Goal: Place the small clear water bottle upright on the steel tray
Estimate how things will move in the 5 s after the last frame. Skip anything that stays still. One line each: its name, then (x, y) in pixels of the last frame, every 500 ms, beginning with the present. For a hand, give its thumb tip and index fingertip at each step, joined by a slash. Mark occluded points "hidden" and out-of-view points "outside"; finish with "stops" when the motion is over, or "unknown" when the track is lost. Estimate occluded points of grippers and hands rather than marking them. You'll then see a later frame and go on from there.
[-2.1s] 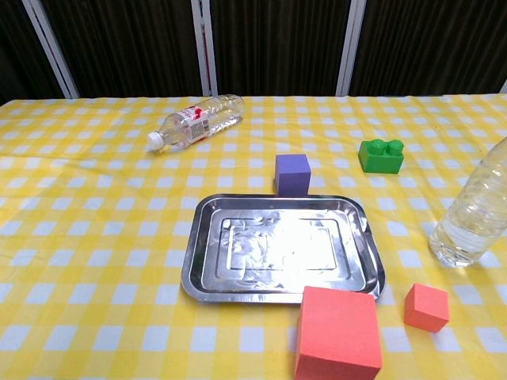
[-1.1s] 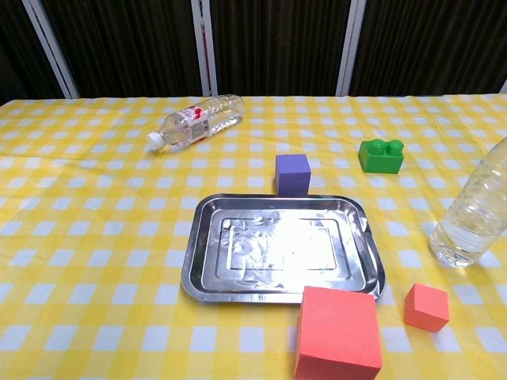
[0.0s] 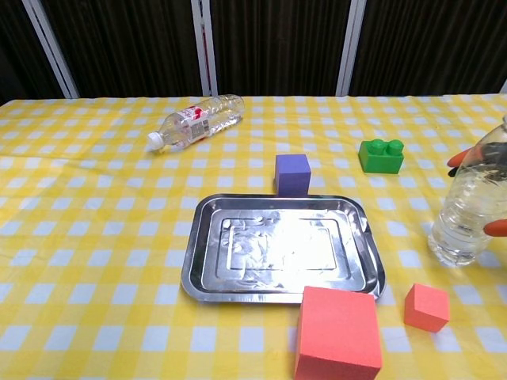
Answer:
clear water bottle without label: (479, 192) (490, 198) (493, 195) (448, 128) (406, 60) (408, 43) (418, 68) (412, 28) (442, 59) (463, 108) (450, 142)
robot hand with orange fingertips: (484, 229)/(448, 164) (466, 222)/(455, 191) (465, 222)/(459, 190) (411, 169)/(403, 138) (368, 82)/(364, 61) (371, 54)/(364, 37) (384, 83)/(372, 67) (385, 0)/(375, 0) (437, 80)/(421, 66) (435, 121)/(418, 103) (415, 173)/(398, 150)

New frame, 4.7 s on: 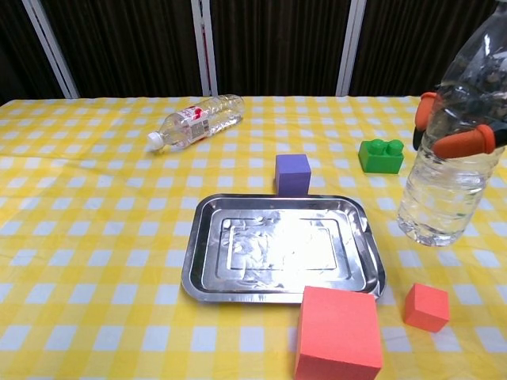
clear water bottle without label: (462, 123) (442, 154) hidden hidden (460, 115) (485, 126) (491, 174) (414, 171) (353, 153) (341, 147) (335, 169)
robot hand with orange fingertips: (433, 149)/(417, 128) (402, 189)/(385, 164) outside outside (429, 139)/(411, 110) (452, 116)/(440, 93) (456, 180)/(437, 153) (382, 199)/(370, 171) (313, 185)/(311, 158) (300, 180)/(301, 152) (296, 203)/(299, 172)

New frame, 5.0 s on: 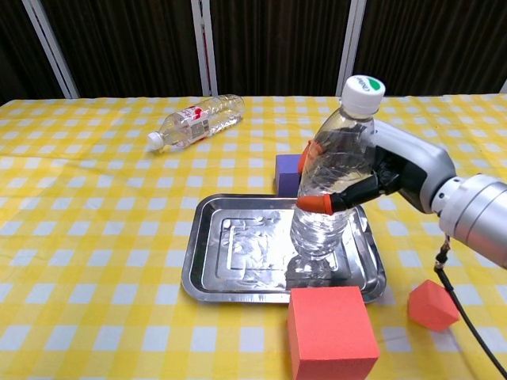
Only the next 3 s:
clear water bottle without label: (335, 169) (332, 194) (324, 200) (335, 201) (349, 201) (361, 199) (361, 199)
small red cube: (433, 306) (447, 313) (436, 314) (433, 319) stops
robot hand with orange fingertips: (296, 203)/(299, 172) (297, 227)/(297, 195) (292, 236)/(289, 205) (307, 252)/(296, 190) (347, 258)/(327, 177) (431, 238)/(400, 155) (486, 219)/(449, 131)

